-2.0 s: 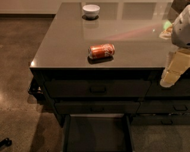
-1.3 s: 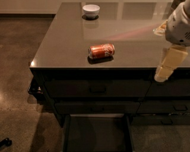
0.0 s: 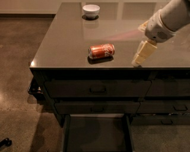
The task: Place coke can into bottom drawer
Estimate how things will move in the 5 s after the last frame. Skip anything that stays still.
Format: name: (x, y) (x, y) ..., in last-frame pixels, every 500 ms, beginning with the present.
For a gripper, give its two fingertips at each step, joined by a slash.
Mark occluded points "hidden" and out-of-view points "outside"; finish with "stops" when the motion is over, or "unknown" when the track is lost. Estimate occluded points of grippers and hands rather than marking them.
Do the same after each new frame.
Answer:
red coke can: (102, 51) (102, 51) (102, 51) (102, 51) (102, 51) (98, 50) (94, 49) (95, 51) (95, 52) (93, 49) (90, 42)
robot gripper with yellow fingers: (134, 64)/(139, 28) (123, 56)/(126, 22) (116, 55)/(118, 23) (111, 57)/(112, 27) (104, 60)/(103, 34) (102, 62)/(100, 38) (101, 62)/(98, 42) (101, 62)/(97, 44) (100, 61)/(96, 45) (99, 58)/(96, 43) (96, 51)/(94, 37)

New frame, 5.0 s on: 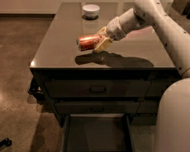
red coke can: (90, 42) (94, 42) (100, 47) (103, 54) (102, 60) (101, 69) (99, 84) (98, 88) (91, 109) (85, 128) (85, 134)
robot gripper with yellow fingers: (96, 51)/(94, 37) (100, 52)/(98, 37) (106, 56)/(105, 41) (108, 63)/(108, 48) (106, 71)/(107, 54) (104, 81)/(106, 64) (102, 95)/(106, 78) (101, 100)/(104, 82) (94, 121)/(97, 103) (87, 139)/(91, 122) (87, 144)/(91, 127)

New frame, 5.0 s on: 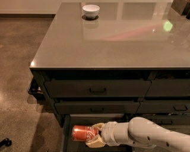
red coke can: (85, 134) (85, 132) (87, 131) (90, 132) (92, 132) (96, 133) (99, 136) (98, 136) (97, 134) stops
robot gripper with yellow fingers: (87, 144)/(91, 127) (87, 141)/(91, 126) (89, 140)/(92, 127) (91, 141)/(95, 128) (94, 140)/(98, 129) (97, 141)/(100, 131) (100, 144)/(104, 134) (99, 143)/(103, 133) (98, 141)/(102, 132) stops

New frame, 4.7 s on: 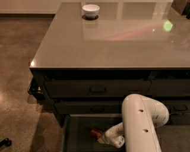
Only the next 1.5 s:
robot gripper with yellow fingers: (98, 140)/(102, 132) (98, 140)/(102, 131) (97, 142)/(103, 130) (96, 145)/(105, 129)

